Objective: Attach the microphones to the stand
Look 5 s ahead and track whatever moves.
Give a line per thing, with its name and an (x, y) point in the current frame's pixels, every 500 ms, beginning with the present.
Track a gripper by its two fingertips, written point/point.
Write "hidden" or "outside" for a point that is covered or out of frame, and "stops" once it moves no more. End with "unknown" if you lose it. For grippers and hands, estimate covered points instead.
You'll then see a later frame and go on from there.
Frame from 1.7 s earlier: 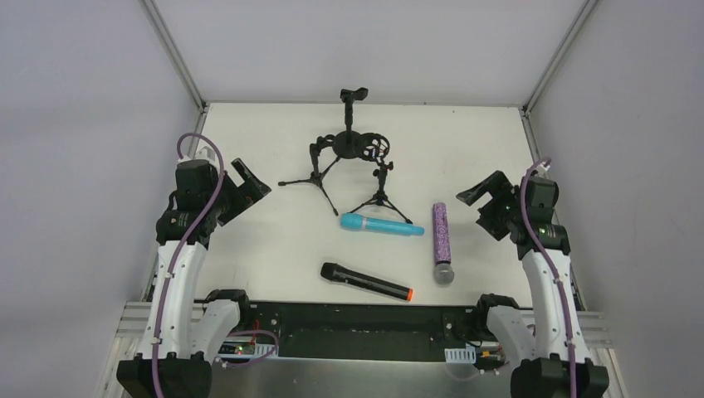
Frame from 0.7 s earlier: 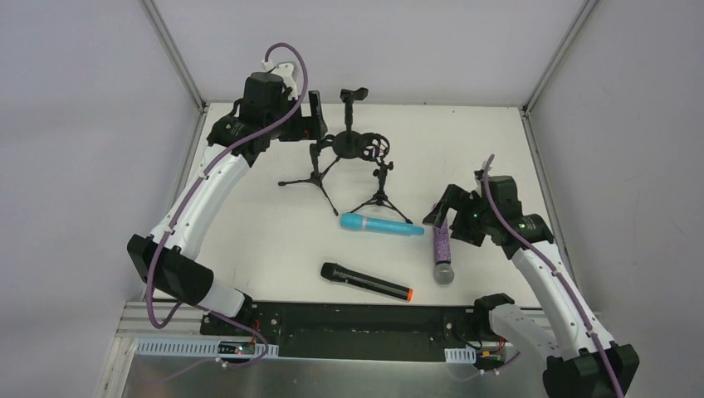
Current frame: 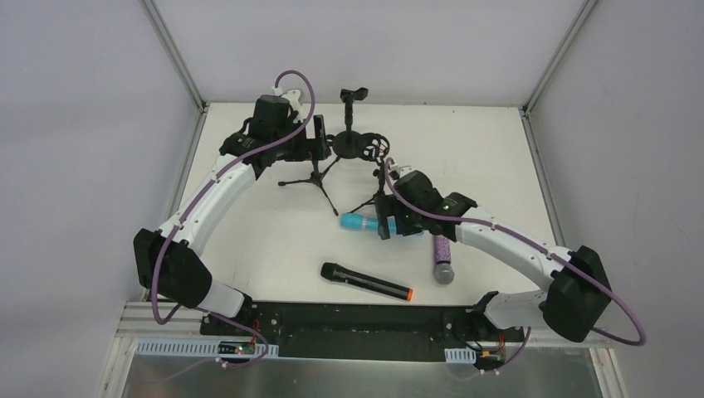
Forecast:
blue microphone: (381, 224) (381, 224) (381, 224) (381, 224) (381, 224) (381, 224) (381, 224) (380, 224) (378, 225) (368, 230) (352, 234)
robot's left gripper: (301, 151)/(331, 151) (296, 148)/(328, 149) (296, 147)/(327, 149) (296, 147)/(327, 149) (297, 147)/(328, 149) (298, 148)/(329, 150) (320, 155)/(349, 163) (321, 155)/(349, 164) (317, 152)/(346, 161) stops
robot's right gripper: (380, 231)/(411, 224) (366, 228)/(394, 219) (363, 225)/(391, 217) (374, 230)/(404, 225) (397, 216)/(428, 218) (405, 217)/(434, 224) (395, 219)/(423, 226) (402, 220)/(431, 228) (397, 220)/(424, 229) (384, 225)/(411, 234) (370, 227)/(395, 238)

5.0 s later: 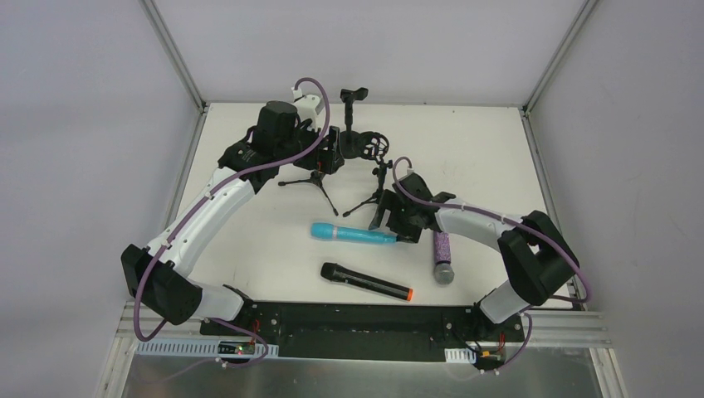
blue microphone: (352, 234) (343, 234) (340, 232) (341, 229) (343, 222) stops
purple glitter microphone: (442, 243) (442, 243) (442, 243) (442, 243) (442, 243) (442, 242) (445, 239) (445, 238) (444, 237) (444, 235) (438, 209)
robot's right gripper: (370, 227)/(396, 238) (359, 230)/(383, 242) (359, 226)/(382, 239) (388, 214)/(412, 227) (432, 220)/(459, 234) (435, 236)/(457, 245) (442, 227)/(454, 234) (438, 231)/(459, 242) (434, 243)/(451, 250) (438, 241)/(450, 246) (426, 213)/(438, 218)

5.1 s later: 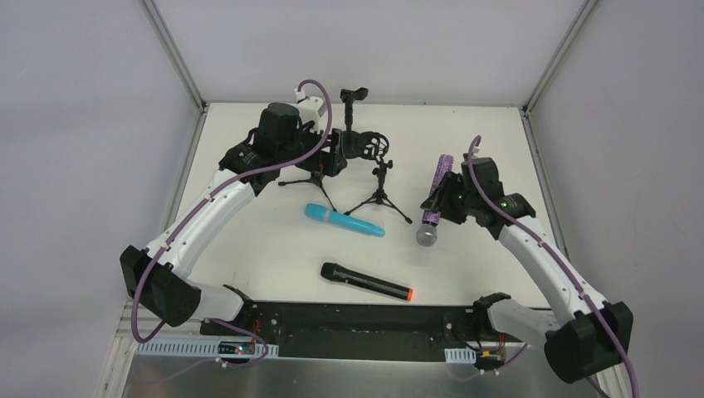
purple glitter microphone: (436, 201) (441, 189) (422, 202) (421, 215) (406, 230) (407, 216) (409, 205) (412, 201) (414, 201) (405, 193) (381, 169)
robot's left gripper: (318, 152)/(347, 162) (318, 152)/(347, 162) (318, 152)/(347, 162) (320, 153)/(349, 164) (338, 162)/(361, 175) (364, 178)/(379, 195) (382, 201)/(393, 218) (389, 217)/(395, 229) (391, 225)/(394, 231) (385, 218)/(389, 225) (356, 190)/(364, 197)
robot's right gripper: (425, 206)/(436, 211) (426, 196)/(436, 197) (412, 215)/(419, 208) (415, 227)/(421, 212) (413, 233)/(415, 218) (410, 216)/(408, 206) (414, 195)/(412, 187) (417, 193)/(414, 186) (419, 193)/(416, 185) (411, 207)/(408, 185) (395, 238)/(405, 204)

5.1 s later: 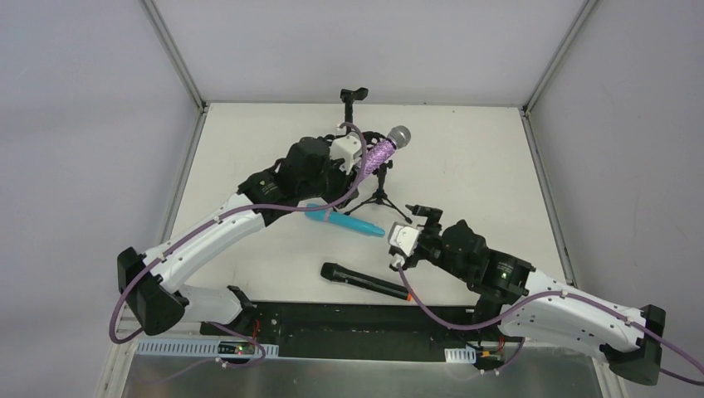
purple glitter microphone: (373, 161) (367, 153) (383, 155) (389, 159) (393, 162) (394, 163) (395, 165) (396, 174) (400, 197) (419, 221) (428, 245)
robot's left gripper: (350, 184)/(359, 192) (348, 179)/(357, 187) (368, 184)/(374, 194) (376, 190)/(381, 199) (380, 194)/(384, 203) (380, 195)/(385, 203) (382, 198)/(387, 205) (380, 187)/(392, 211) (360, 172)/(383, 190) (352, 171)/(382, 179) (353, 186)/(381, 175)
robot's right gripper: (391, 241)/(405, 206) (385, 225)/(413, 204) (390, 190)/(403, 184) (397, 174)/(402, 165) (388, 160)/(392, 157) (386, 155)/(387, 154) (383, 158)/(385, 156) (383, 166)/(387, 164) (392, 181)/(399, 181) (410, 210)/(419, 211) (419, 235)/(428, 234)

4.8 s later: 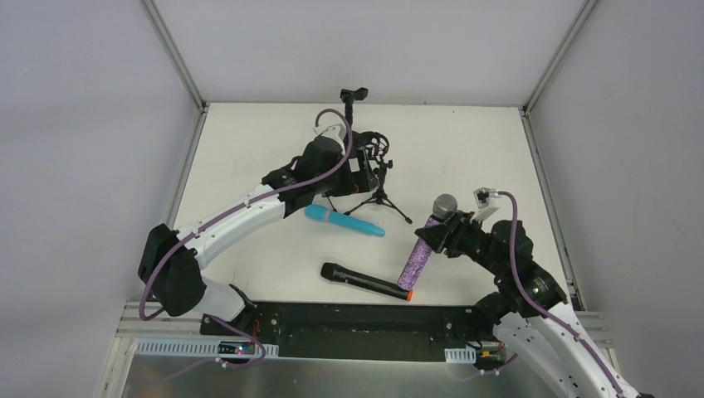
purple glitter microphone: (427, 242) (431, 252) (432, 255) (431, 256) (445, 246) (465, 234) (477, 228) (477, 228) (469, 228) (460, 229) (451, 229)
black tripod stand with ring shock mount: (378, 179) (378, 179) (378, 179) (381, 175) (398, 183) (418, 195) (423, 201) stops
robot's left gripper: (349, 186)/(378, 182) (366, 176)/(387, 158) (364, 166)/(379, 148) (376, 151)/(382, 143) (402, 153)/(406, 149) (425, 173)/(428, 171) (428, 181)/(436, 176) (412, 177)/(436, 164) (377, 157)/(404, 146) (351, 131)/(384, 131) (343, 139)/(374, 152)
robot's right gripper: (417, 230)/(426, 230) (421, 243)/(429, 242) (422, 245)/(430, 244) (420, 245)/(429, 245) (428, 238)/(437, 238) (453, 222)/(464, 221) (466, 216)/(479, 216) (465, 216)/(478, 216) (459, 219)/(471, 219) (449, 220)/(460, 220) (439, 218)/(451, 218)

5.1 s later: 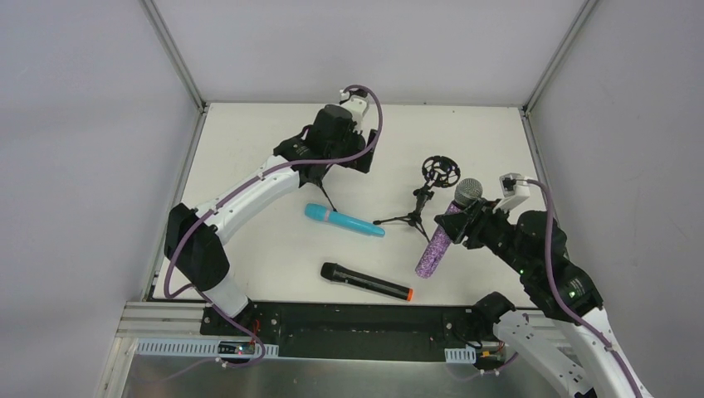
purple glitter microphone: (449, 228) (437, 202) (436, 160) (457, 130) (459, 129) (461, 132) (458, 132) (454, 137) (453, 145) (452, 153) (446, 170)
robot's left gripper: (341, 146)/(372, 158) (348, 166)/(378, 178) (362, 176)/(391, 191) (361, 178)/(390, 193) (363, 181)/(391, 197) stops
robot's right gripper: (437, 216)/(448, 216) (427, 190)/(438, 192) (426, 148)/(439, 150) (448, 118)/(465, 119) (450, 116)/(467, 115) (452, 121)/(468, 121) (449, 121)/(465, 121) (446, 127)/(462, 126) (442, 139)/(457, 137) (442, 147)/(457, 145) (439, 146)/(462, 144)

